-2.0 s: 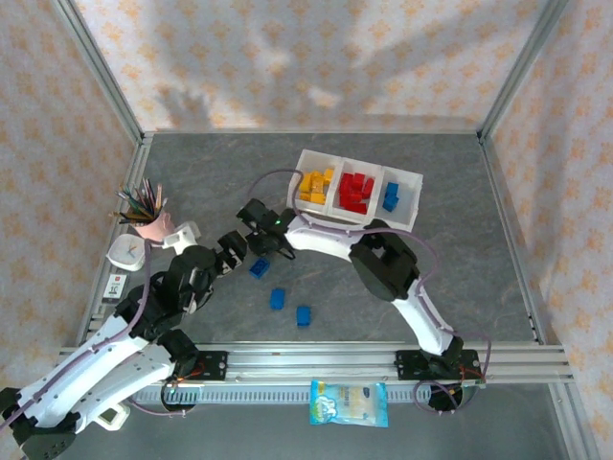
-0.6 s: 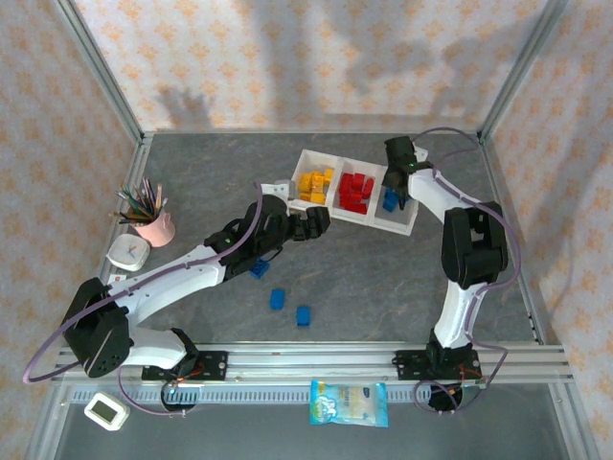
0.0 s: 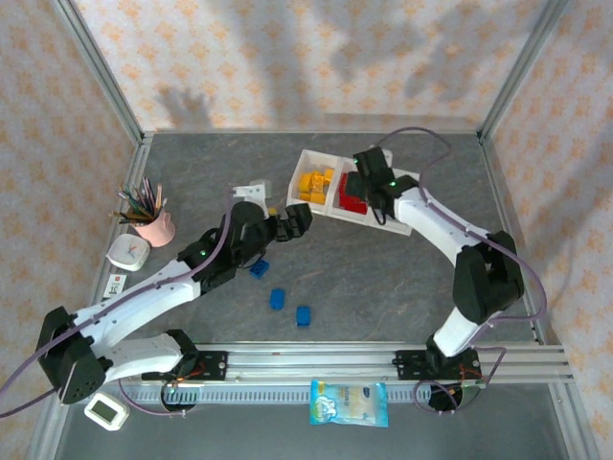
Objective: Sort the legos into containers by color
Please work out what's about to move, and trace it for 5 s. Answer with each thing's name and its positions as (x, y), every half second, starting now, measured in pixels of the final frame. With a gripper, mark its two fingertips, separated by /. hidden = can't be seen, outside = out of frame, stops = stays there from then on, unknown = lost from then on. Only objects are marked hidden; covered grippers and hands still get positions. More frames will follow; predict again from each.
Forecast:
blue lego brick: (260, 268) (260, 268) (260, 268) hidden hidden hidden hidden (388, 207) (387, 215) hidden hidden
robot's left gripper: (275, 210)/(306, 206) (230, 237)/(261, 226) (205, 249)/(234, 233) (202, 254)/(229, 237) (202, 255)/(230, 237) (217, 247)/(247, 232) (269, 221)/(299, 213) (287, 213)/(317, 207) (282, 205)/(312, 200) (236, 227)/(267, 217) (206, 252)/(234, 236)
robot's right gripper: (354, 184)/(378, 188) (289, 241)/(316, 236) (255, 274)/(281, 261) (252, 270)/(272, 257) (254, 264)/(266, 256) (291, 228)/(305, 225) (370, 181)/(385, 185) (388, 190)/(405, 195) (373, 178)/(398, 184) (303, 228)/(331, 226) (272, 280)/(299, 273)

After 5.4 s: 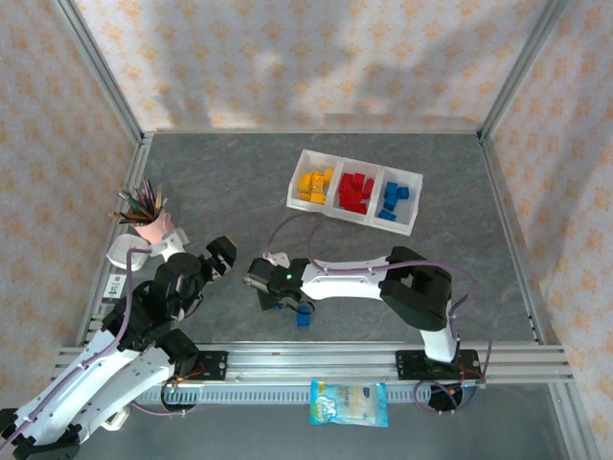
blue lego brick: (277, 298) hidden hidden hidden hidden (398, 208) stops
robot's left gripper: (199, 259)/(227, 241) (199, 259)/(226, 241) (209, 256)/(238, 241) (245, 237)/(275, 228) (276, 222)/(306, 218) (277, 219)/(307, 215) (260, 218)/(291, 212) (232, 243)/(262, 233) (219, 259)/(247, 246) stops
robot's right gripper: (268, 298)/(290, 292) (271, 297)/(283, 294) (285, 261)/(296, 259) (365, 200)/(376, 203) (400, 195)/(410, 199) (392, 187)/(411, 194) (343, 208)/(368, 210) (298, 268)/(326, 262) (292, 306)/(319, 300) (297, 315)/(315, 311) (303, 309)/(314, 306)

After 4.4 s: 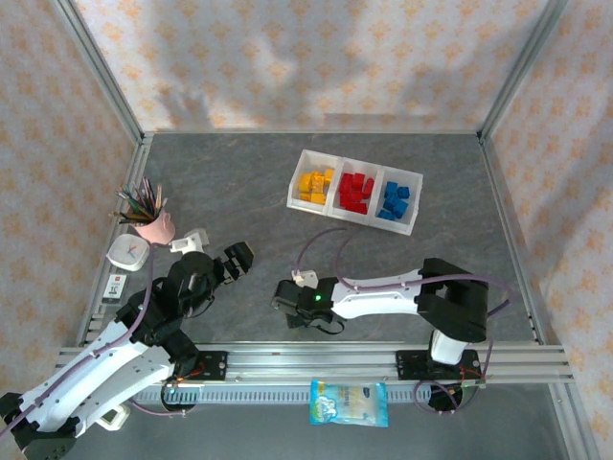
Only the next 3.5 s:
robot's left gripper: (218, 261)/(246, 247) (218, 261)/(247, 248) (232, 245)/(263, 235) (260, 218)/(292, 211) (258, 211)/(288, 203) (194, 199)/(226, 184) (162, 229)/(196, 217) (171, 217)/(205, 210)
robot's right gripper: (295, 315)/(315, 311) (303, 313)/(314, 310) (330, 240)/(340, 241) (391, 184)/(400, 188) (386, 178)/(411, 188) (443, 179)/(472, 201) (436, 210)/(466, 227) (422, 212)/(453, 223)

